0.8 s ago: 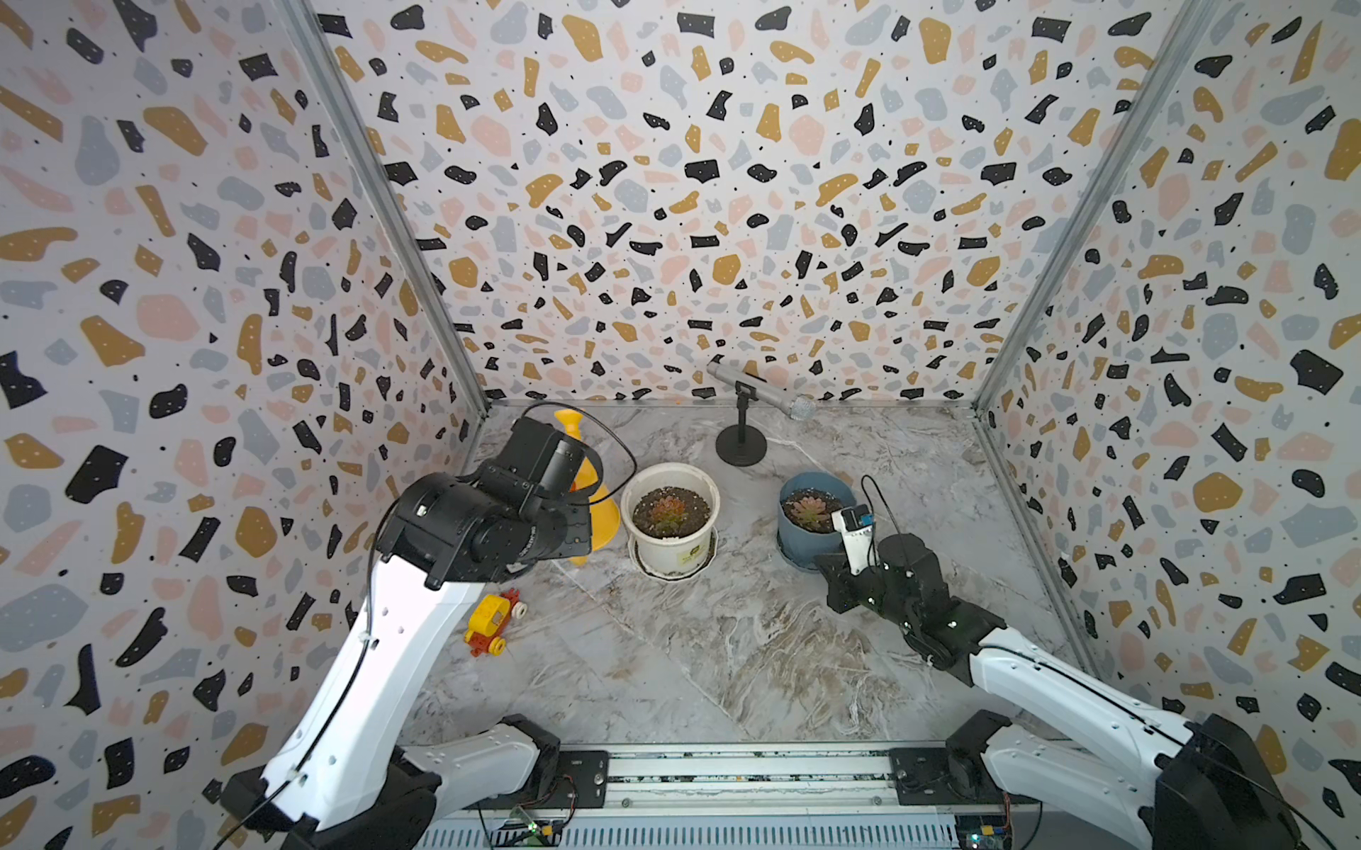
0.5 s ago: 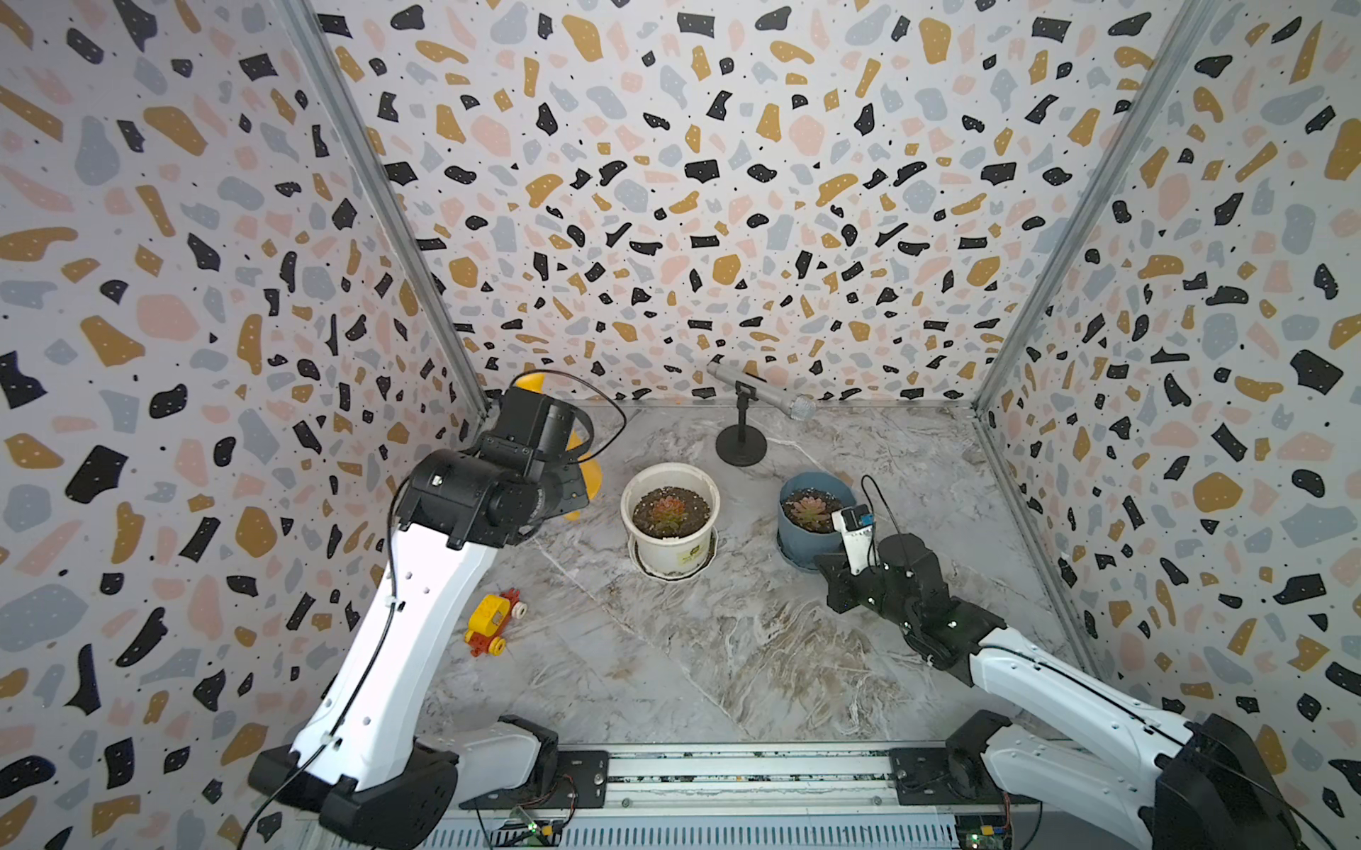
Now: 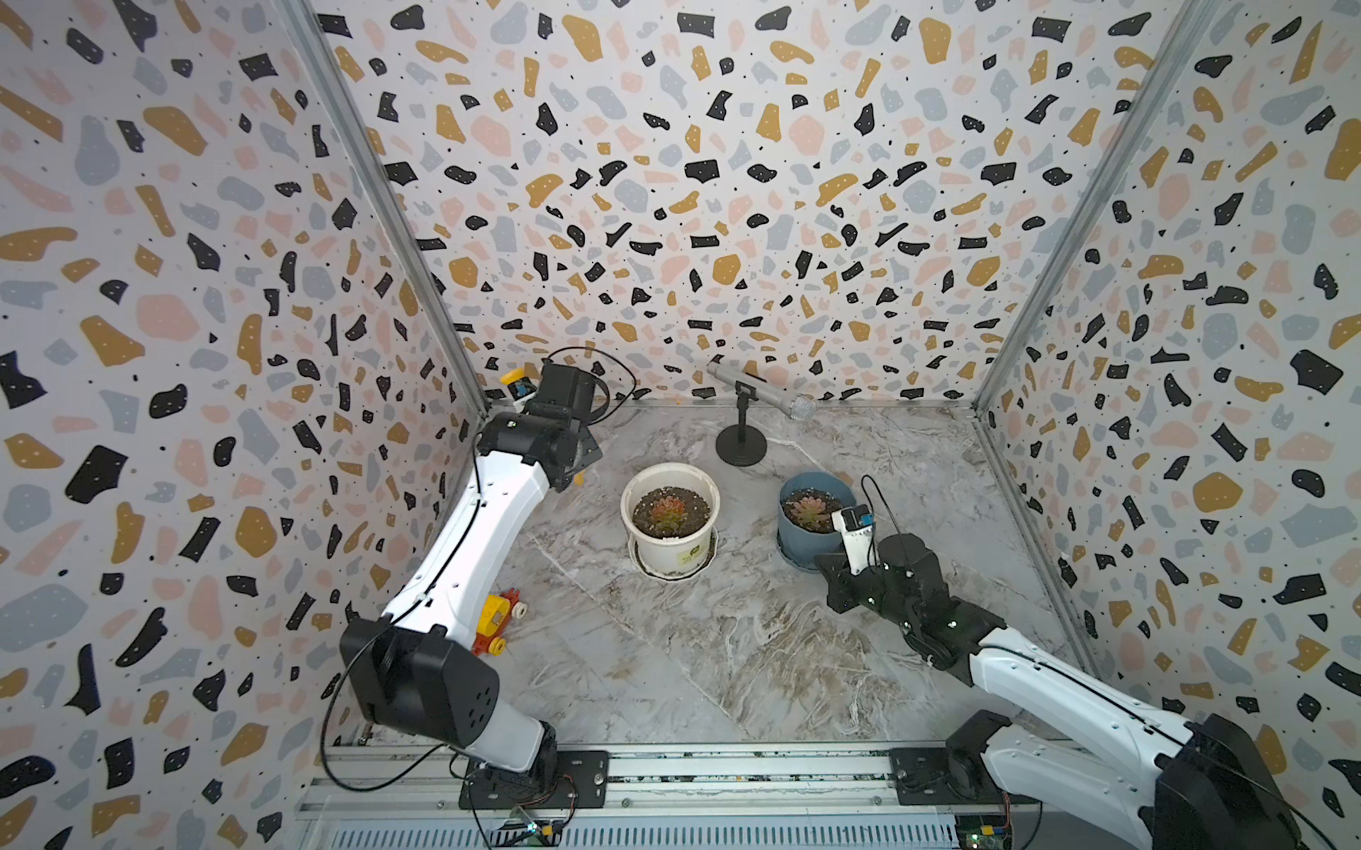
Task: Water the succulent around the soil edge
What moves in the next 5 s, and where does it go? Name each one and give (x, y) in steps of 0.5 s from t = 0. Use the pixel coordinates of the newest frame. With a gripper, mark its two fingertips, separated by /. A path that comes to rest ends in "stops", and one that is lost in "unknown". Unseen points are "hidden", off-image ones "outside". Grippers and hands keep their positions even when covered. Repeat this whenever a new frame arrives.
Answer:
robot's left gripper: (558, 460)/(566, 456) (564, 466)/(572, 462) (578, 476)/(584, 472) (585, 471)/(592, 467) (595, 464)/(616, 449) (592, 445)/(637, 414) (520, 488)/(577, 460) (486, 528)/(553, 507) (496, 516)/(556, 494) (504, 535)/(560, 517) (504, 525)/(561, 508)
robot's right gripper: (815, 559)/(816, 559) (814, 561)/(815, 561) (813, 563)/(814, 562) (813, 564)/(814, 564) (812, 560)/(813, 560) (816, 556)/(817, 555) (870, 541)/(886, 540) (911, 549)/(968, 565) (933, 537)/(994, 561) (929, 544)/(988, 555) (910, 542)/(968, 547)

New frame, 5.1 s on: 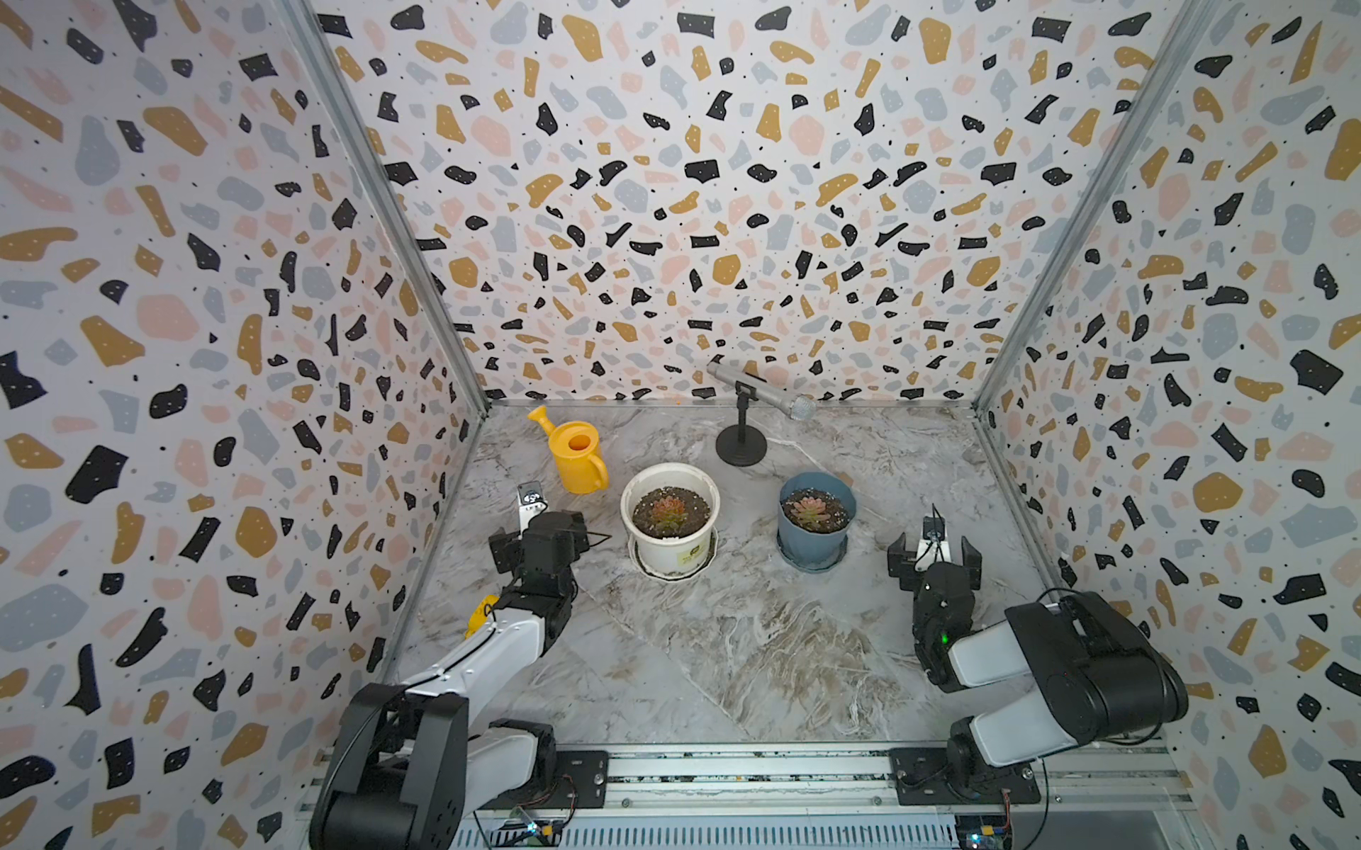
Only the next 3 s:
robot's left gripper: (504, 531)/(561, 515) (538, 530)/(593, 528) stops

